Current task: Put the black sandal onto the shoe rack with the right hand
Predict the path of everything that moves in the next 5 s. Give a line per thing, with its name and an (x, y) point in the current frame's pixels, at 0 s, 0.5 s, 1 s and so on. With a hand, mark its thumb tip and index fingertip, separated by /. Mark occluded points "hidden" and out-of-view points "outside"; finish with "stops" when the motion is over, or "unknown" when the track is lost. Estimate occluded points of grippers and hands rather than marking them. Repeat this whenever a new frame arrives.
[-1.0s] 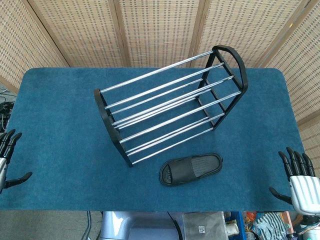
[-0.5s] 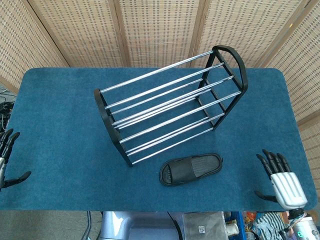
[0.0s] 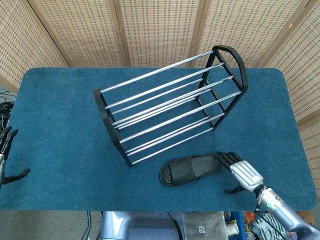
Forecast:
black sandal: (191, 170) (191, 170) (191, 170) (192, 171) (194, 166) (194, 151) (181, 140) (178, 127) (179, 123) (183, 118) (179, 119)
left robot hand: (30, 170)/(18, 130) (28, 167)/(15, 128) (27, 166)/(15, 127) (28, 167)/(16, 127) (29, 168)/(16, 128) (27, 169)/(14, 129) (25, 168)/(11, 128) (23, 166)/(7, 126) (22, 166)/(6, 126) (22, 164)/(5, 125) (20, 165)/(2, 126)
right robot hand: (225, 191)/(214, 156) (212, 181)/(201, 150) (210, 178)/(198, 149) (211, 177)/(204, 153) (214, 177)/(209, 151) (210, 167)/(212, 143) (195, 160)/(202, 138) (190, 150)/(200, 130) (188, 145)/(201, 127) (190, 140)/(205, 124) (185, 143)/(201, 125)

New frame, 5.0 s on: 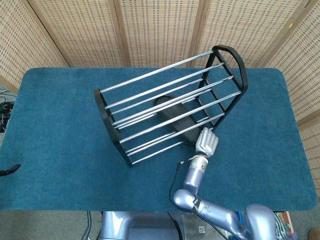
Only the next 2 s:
right robot hand: (185, 143)/(201, 125) (181, 143)/(202, 119) (183, 144)/(203, 119) (191, 148)/(210, 122) (209, 161)/(219, 132)

